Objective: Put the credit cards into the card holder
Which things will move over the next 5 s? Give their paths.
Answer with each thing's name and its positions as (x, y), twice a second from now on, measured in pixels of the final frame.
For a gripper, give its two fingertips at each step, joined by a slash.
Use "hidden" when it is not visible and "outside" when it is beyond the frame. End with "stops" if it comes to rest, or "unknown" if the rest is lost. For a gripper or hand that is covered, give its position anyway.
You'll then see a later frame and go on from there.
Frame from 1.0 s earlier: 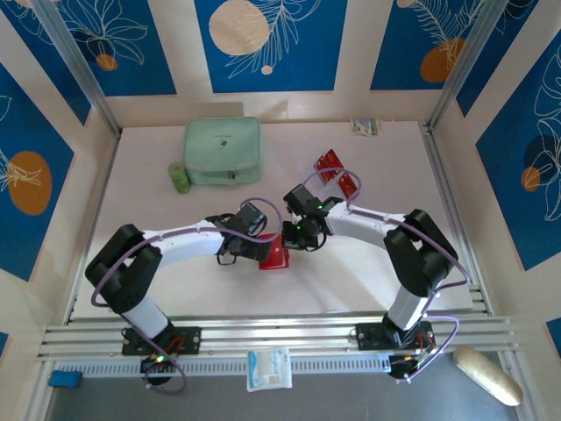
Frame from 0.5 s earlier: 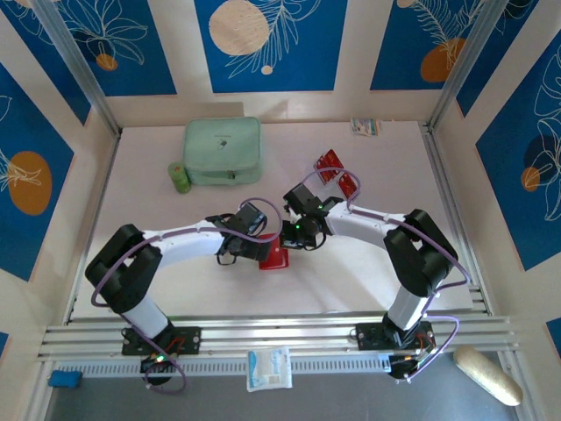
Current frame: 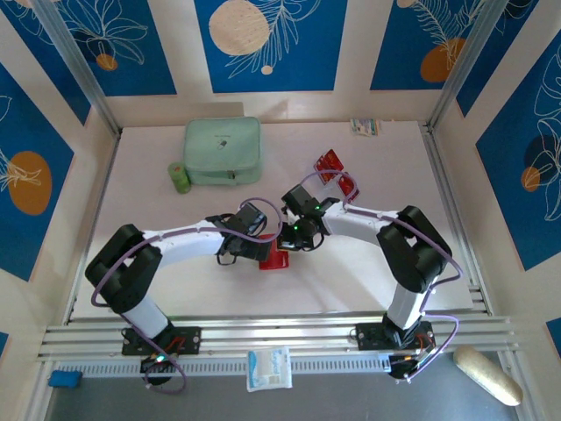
robot's left gripper: (233, 243)/(262, 251) (233, 243)/(262, 251) (233, 243)/(262, 251) (233, 243)/(262, 251) (233, 243)/(262, 251) (233, 243)/(262, 251) (233, 243)/(262, 251) (233, 242)/(262, 249) (221, 212)/(253, 216) (164, 215)/(197, 214) (141, 205)/(175, 200)
robot's right gripper: (281, 248)/(281, 248) (279, 248)/(280, 248) (279, 249)/(279, 249) (277, 250)/(278, 250) (277, 250)/(277, 250) (277, 248)/(277, 249) (275, 246)/(280, 248) (289, 232)/(298, 235) (334, 220)/(357, 229) (368, 210)/(397, 221) (370, 203)/(401, 211)

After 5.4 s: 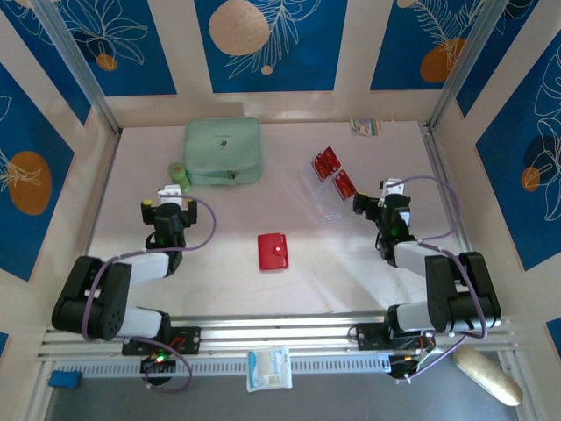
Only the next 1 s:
robot's left gripper: (151, 202)/(184, 199) (159, 199)/(191, 199) (169, 200)/(199, 203)

